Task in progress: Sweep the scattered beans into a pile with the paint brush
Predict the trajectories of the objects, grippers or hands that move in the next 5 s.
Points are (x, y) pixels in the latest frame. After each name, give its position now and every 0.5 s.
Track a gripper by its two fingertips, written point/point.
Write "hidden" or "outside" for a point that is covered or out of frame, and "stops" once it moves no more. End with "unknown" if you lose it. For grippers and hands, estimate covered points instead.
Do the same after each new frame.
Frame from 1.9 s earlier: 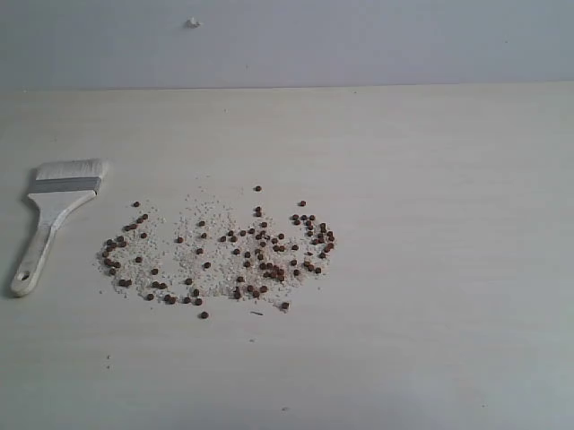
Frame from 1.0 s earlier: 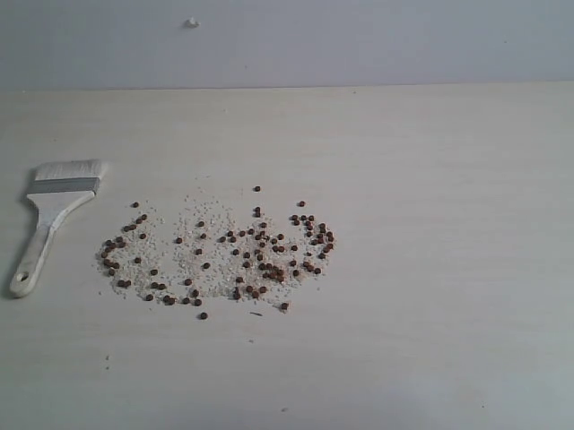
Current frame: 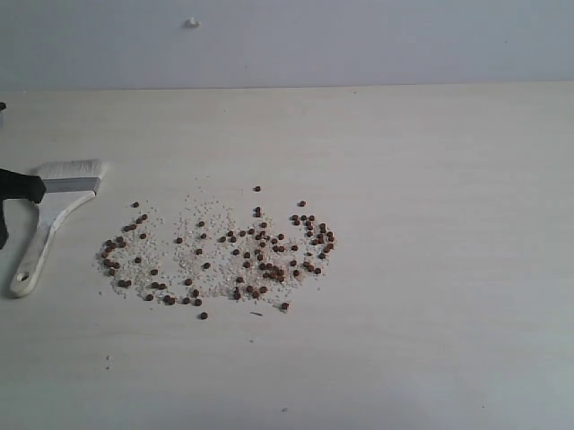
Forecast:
white paint brush: (55, 215) (55, 215) (55, 215) (55, 215) (54, 214) (54, 204) (58, 178) (62, 165) (66, 161) (70, 158) (73, 157)
robot's left gripper: outside outside/(13, 250) outside/(22, 259) outside/(14, 258) outside/(10, 264) outside/(3, 233) outside outside outside outside/(11, 152) outside/(15, 147)
robot's right gripper: outside outside outside outside outside outside outside outside outside (496, 160)/(496, 160) (339, 171)/(338, 159)

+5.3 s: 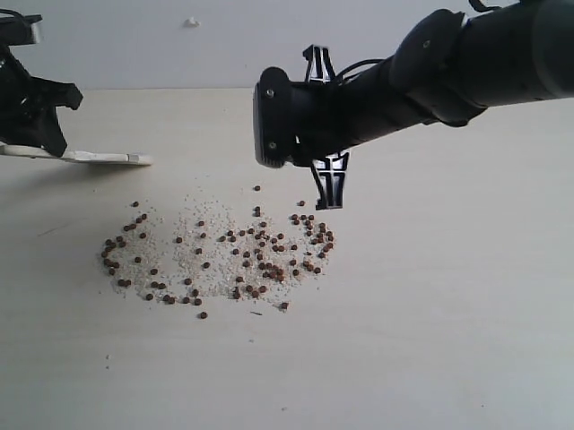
white paint brush: (74, 157) (75, 158) (86, 156) (99, 150) (110, 144) (121, 143) (126, 142) (131, 143) (140, 147) (149, 124) (189, 46)
robot's left gripper: outside/(15, 149) outside/(16, 152) (7, 153)/(32, 148) (18, 142)/(41, 137) (28, 132)/(50, 126) (30, 130)/(53, 124) (37, 127)/(58, 120) (39, 123)/(61, 116) (42, 114)/(64, 107) outside/(54, 39) outside
robot's right gripper: (283, 158)/(281, 132) (263, 187)/(265, 137) (226, 190)/(233, 138) (155, 161)/(163, 112) (107, 178)/(113, 134) (92, 156)/(104, 120) (91, 155)/(102, 121) (97, 142)/(101, 130) (107, 141)/(109, 132) (112, 129)/(113, 119) outside

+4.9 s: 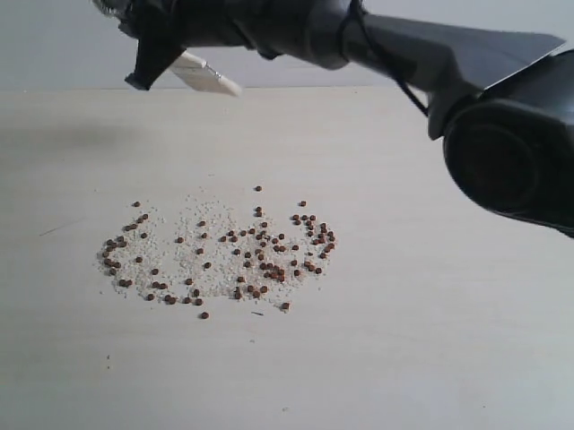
white paint brush: (166, 52) (283, 22) (372, 6) (410, 8) (415, 26) (428, 88) (412, 145) (353, 176) (299, 178) (268, 175) (279, 129)
robot's right gripper: (128, 19)/(132, 10) outside outside outside outside (418, 28)/(432, 21) (401, 98)/(413, 94) (334, 137)/(345, 133) (283, 136)/(293, 133) (251, 130)/(262, 128) (272, 79)/(283, 75)

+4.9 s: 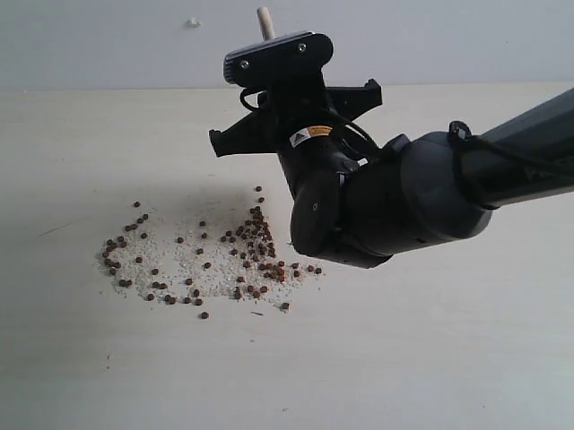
white paint brush: (289, 125) (240, 145) (222, 179) (276, 193) (330, 206) (267, 206) (235, 171) (215, 108) (99, 177) (93, 210) (152, 201)
brown beans and white grains: (213, 257) (213, 257) (213, 258) (212, 258) (211, 259) (203, 259) (199, 259) (199, 259) (199, 259) (199, 259) (209, 259)
robot's right gripper: (274, 84)/(285, 80) (208, 110)/(215, 101) (183, 164)/(188, 155) (197, 112)/(204, 103) (331, 164)/(342, 160) (259, 169)/(270, 166) (236, 145)/(247, 144) (200, 63)/(213, 62) (95, 123)/(107, 127) (103, 158)/(114, 161) (154, 148)/(165, 149)

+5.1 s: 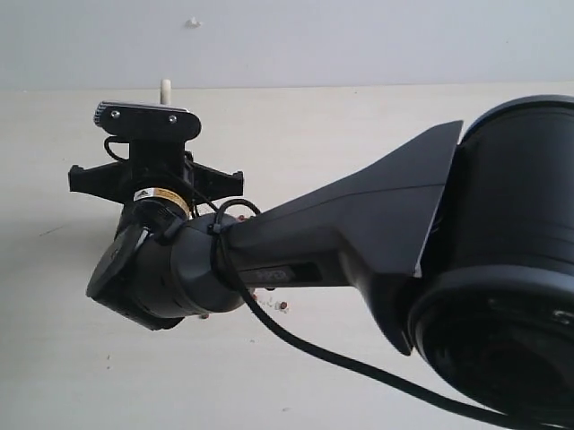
white paint brush: (161, 199) (193, 180) (149, 158) (161, 169) (199, 172) (219, 161) (220, 138) (190, 87) (166, 86) (170, 111) (185, 142)
brown beans and white grains: (211, 259) (218, 260) (218, 260) (220, 260) (225, 262) stops
robot's right gripper: (164, 147)/(175, 148) (203, 131)/(214, 132) (116, 96)/(128, 99) (179, 126)/(188, 130) (220, 128)/(229, 132) (247, 125)/(256, 128) (252, 105)/(262, 109) (157, 28)/(169, 24) (156, 72)/(160, 63) (150, 91)/(152, 80) (156, 127)/(157, 118)

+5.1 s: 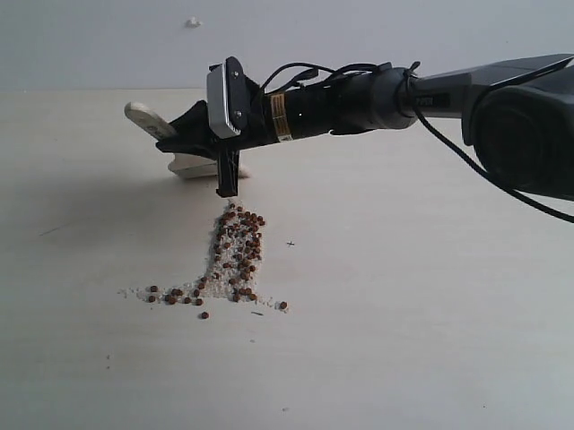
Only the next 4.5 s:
white paint brush: (189, 150) (180, 145) (157, 103) (121, 130) (86, 196) (86, 216) (116, 219) (147, 222) (135, 181) (137, 123)
robot's right gripper: (161, 147)/(161, 137) (158, 162)/(156, 153) (103, 66)/(107, 59) (135, 71)/(148, 69) (80, 161)/(95, 158) (58, 187)/(72, 184) (103, 188)/(116, 188) (136, 181)/(148, 180) (156, 174)/(167, 172) (83, 76)/(98, 71)

